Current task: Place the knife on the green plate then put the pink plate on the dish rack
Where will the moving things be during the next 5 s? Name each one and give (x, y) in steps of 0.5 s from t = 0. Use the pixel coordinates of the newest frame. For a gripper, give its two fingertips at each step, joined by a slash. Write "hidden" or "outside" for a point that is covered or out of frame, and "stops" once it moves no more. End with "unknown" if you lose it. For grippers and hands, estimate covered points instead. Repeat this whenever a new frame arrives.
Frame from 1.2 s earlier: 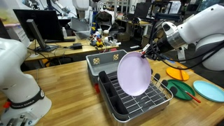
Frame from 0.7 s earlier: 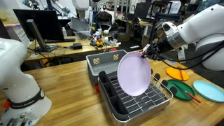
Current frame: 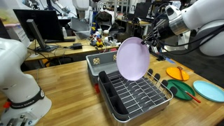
pink plate: (133, 59) (132, 51) (132, 49) (135, 46) (137, 53) (138, 61) (137, 64) (134, 68) stops
gripper: (142, 43)/(142, 43) (143, 32)/(143, 32) (143, 32)/(143, 33) (146, 27)/(145, 28) (145, 36)/(145, 36) (142, 42)/(142, 43) (141, 43)/(141, 44) (137, 49)/(137, 50) stops

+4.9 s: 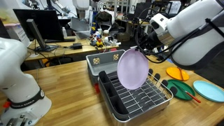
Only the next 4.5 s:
pink plate: (133, 69) (133, 68) (133, 69) (132, 71) (132, 75) (133, 76) (134, 78) (137, 80) (140, 80) (141, 80)
gripper: (136, 49)/(136, 49) (136, 49)/(136, 49) (135, 47)/(135, 48) (135, 50)/(135, 51) (135, 54)/(135, 55) (137, 54)/(137, 55) (141, 57)/(141, 58) (147, 62)/(148, 69) (150, 53)/(150, 69) (158, 44)/(156, 62)

